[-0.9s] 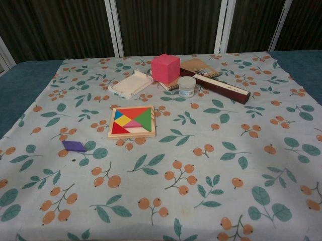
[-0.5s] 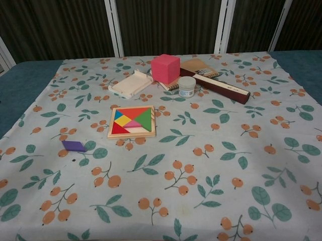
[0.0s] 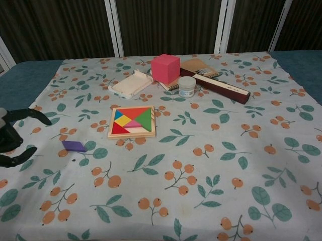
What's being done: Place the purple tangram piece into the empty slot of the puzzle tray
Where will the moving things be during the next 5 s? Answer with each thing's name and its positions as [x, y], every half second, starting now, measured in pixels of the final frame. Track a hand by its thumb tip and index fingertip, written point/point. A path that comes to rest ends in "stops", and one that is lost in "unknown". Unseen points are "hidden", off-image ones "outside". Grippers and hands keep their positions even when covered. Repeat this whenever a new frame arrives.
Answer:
purple tangram piece: [74, 146] [74, 146] [74, 146] [73, 145] [83, 133] [116, 120] [138, 119] [141, 121] [141, 124] [140, 126] [140, 127]
five-fingered robot hand: [36, 149]/[50, 124] [76, 149]/[85, 131] [75, 151]/[82, 137] [73, 149]/[78, 139] [83, 138]/[86, 128] [115, 125]/[117, 115] [138, 123]/[138, 114] [141, 126]/[141, 115] [140, 126]/[140, 111] [135, 130]/[136, 114] [134, 134]/[135, 121]

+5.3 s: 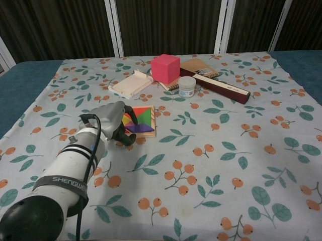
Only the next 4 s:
five-fingered robot hand: [134, 135]/[136, 124] [139, 135]/[142, 122] [157, 141]/[160, 121] [158, 144]/[161, 125] [151, 142]/[154, 127] [144, 141]/[147, 127] [140, 138]/[144, 125] [126, 123]/[137, 94] outside

